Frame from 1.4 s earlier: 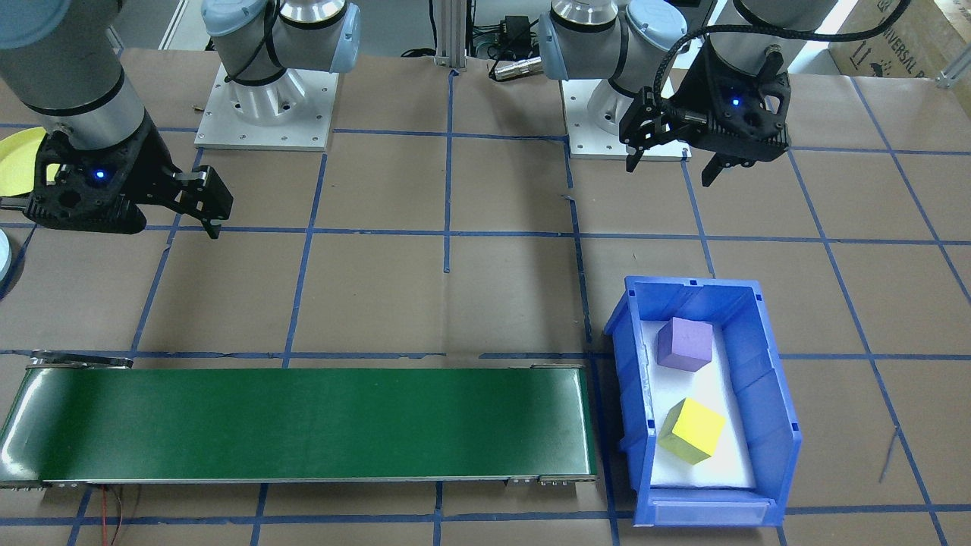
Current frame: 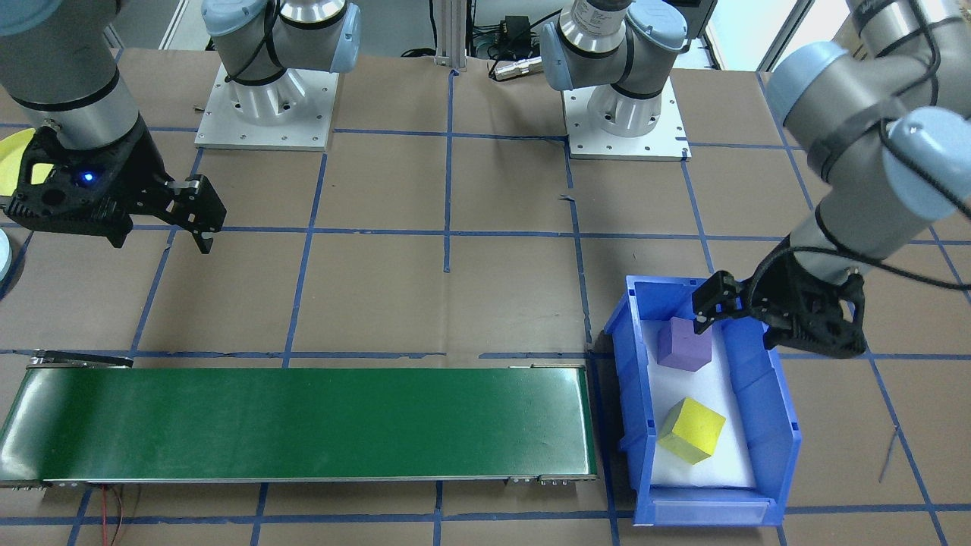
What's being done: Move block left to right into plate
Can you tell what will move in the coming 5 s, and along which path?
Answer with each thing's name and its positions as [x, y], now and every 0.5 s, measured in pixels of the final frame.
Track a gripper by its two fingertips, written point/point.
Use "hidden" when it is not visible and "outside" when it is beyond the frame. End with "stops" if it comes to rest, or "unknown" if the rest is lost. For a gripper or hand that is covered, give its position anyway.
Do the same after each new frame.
purple cube: [684, 343] [692, 347] [699, 351] [707, 355] [656, 371] [603, 388] [550, 405] [521, 412] [496, 413] [472, 413] [448, 413]
left gripper: [205, 252]/[118, 246] [202, 252]/[115, 246] [199, 253]/[112, 247] [196, 253]/[109, 247] [197, 254]/[111, 248] [199, 254]/[113, 248] [200, 255]/[115, 249] [200, 255]/[115, 249] [198, 254]/[111, 251] [195, 253]/[107, 253] [146, 255]/[59, 258]
right gripper: [699, 329]/[768, 346] [695, 334]/[756, 351] [691, 339]/[744, 356] [687, 344]/[732, 361] [636, 361]/[681, 375] [582, 379]/[629, 390] [528, 396]/[578, 405] [558, 392]/[630, 401] [615, 401]/[685, 414] [677, 413]/[737, 430] [675, 408]/[730, 431]

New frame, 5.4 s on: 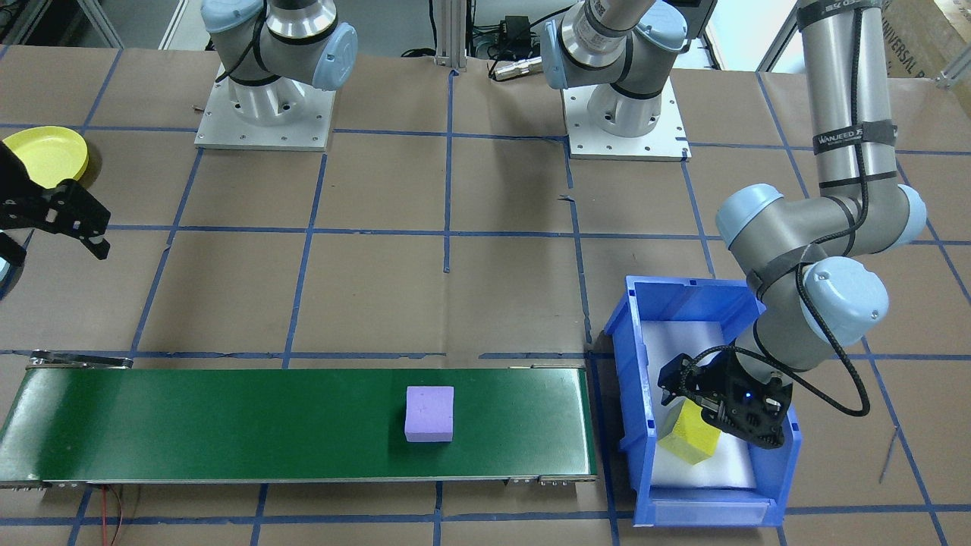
purple cube: [429, 413] [412, 413] [382, 413] [352, 414] [329, 414] [306, 414] [279, 414] [248, 414] [223, 414] [199, 414] [175, 414]
yellow cube: [692, 431] [693, 433] [645, 425] [591, 416] [567, 416] [544, 416] [518, 416] [488, 416] [464, 416] [440, 416] [417, 416]
left gripper: [103, 256]/[18, 262] [81, 288]/[6, 297] [82, 331]/[14, 336] [85, 374]/[24, 376] [91, 387]/[32, 388] [98, 398]/[41, 399] [107, 406]/[53, 408] [119, 409]/[69, 414] [125, 409]/[76, 414] [133, 408]/[85, 413] [139, 406]/[92, 412]
right gripper: [666, 403]/[719, 431] [678, 412]/[722, 432] [631, 401]/[677, 417] [577, 389]/[626, 401] [586, 357]/[646, 368] [597, 325]/[669, 333] [615, 266]/[694, 273] [640, 186]/[718, 191] stops

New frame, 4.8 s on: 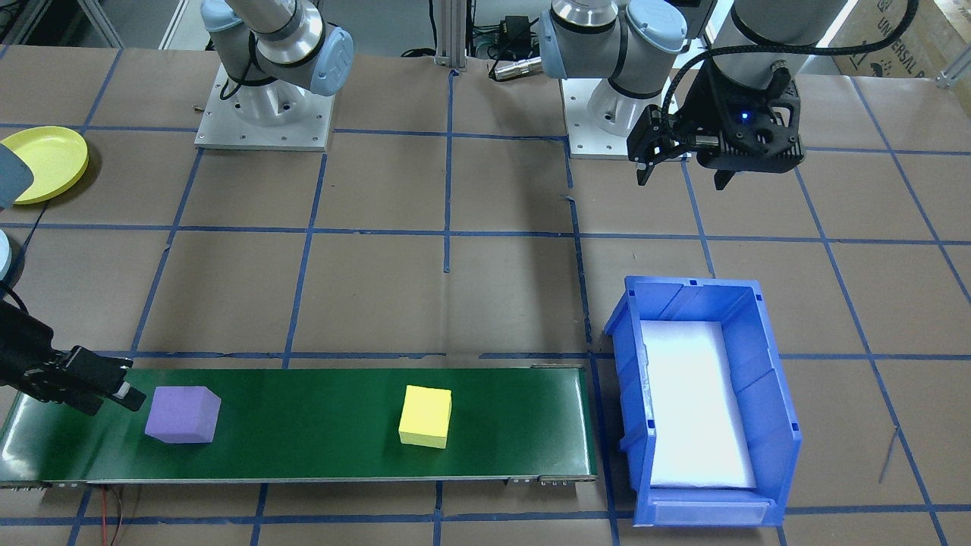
purple cube: [184, 414] [158, 415] [133, 415] [114, 416] hidden hidden hidden hidden hidden hidden hidden
yellow cube: [425, 416] [401, 416] [377, 417] [353, 417] [329, 417] [306, 417] [280, 417] [257, 417] [235, 417] [210, 417] [182, 417]
left gripper: [138, 406]/[91, 413] [141, 406]/[94, 411] [145, 406]/[98, 410] [147, 406]/[100, 409] outside outside outside outside outside outside [53, 425]/[3, 423]

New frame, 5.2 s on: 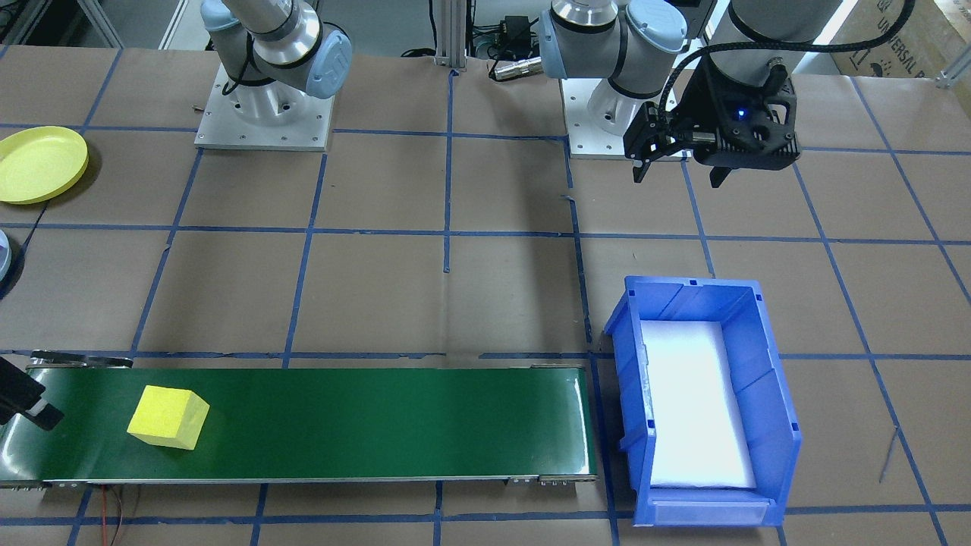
yellow cube: [168, 417] [142, 417] [119, 414] [96, 411] [66, 377] [27, 299] [19, 229] [32, 184] [27, 170] [35, 163] [41, 159]
left gripper: [53, 425]/[3, 423] [96, 440]/[46, 436] [103, 432]/[55, 425] [107, 422]/[60, 413] [91, 382]/[50, 372] [47, 302]/[17, 293] [40, 234]/[7, 222] [54, 193]/[12, 177] [40, 179]/[5, 164] [37, 178]/[2, 164] [29, 190]/[0, 177]

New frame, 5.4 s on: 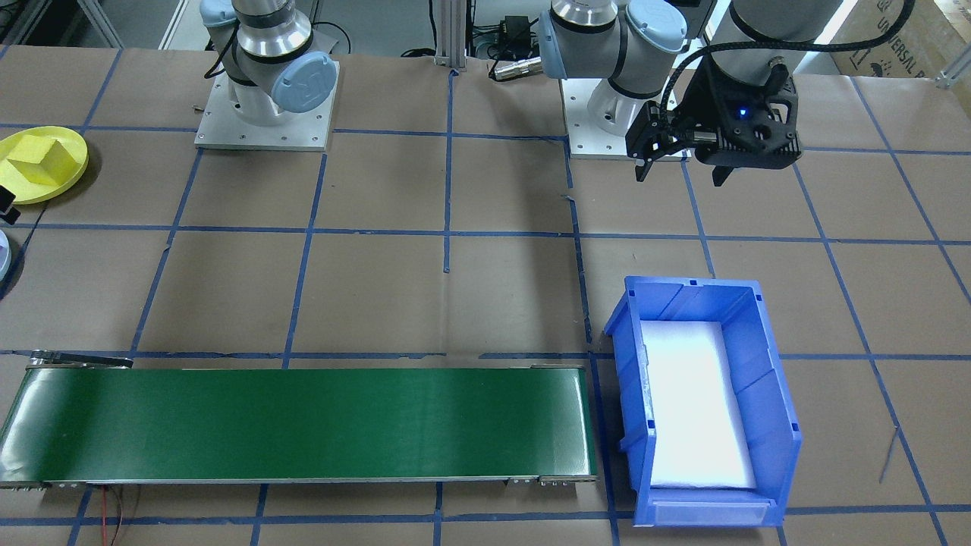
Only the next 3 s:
left gripper: [14, 220]/[0, 209] [84, 225]/[11, 207] [170, 200]/[87, 184] [258, 171]/[171, 160] [245, 169]/[159, 158] stops

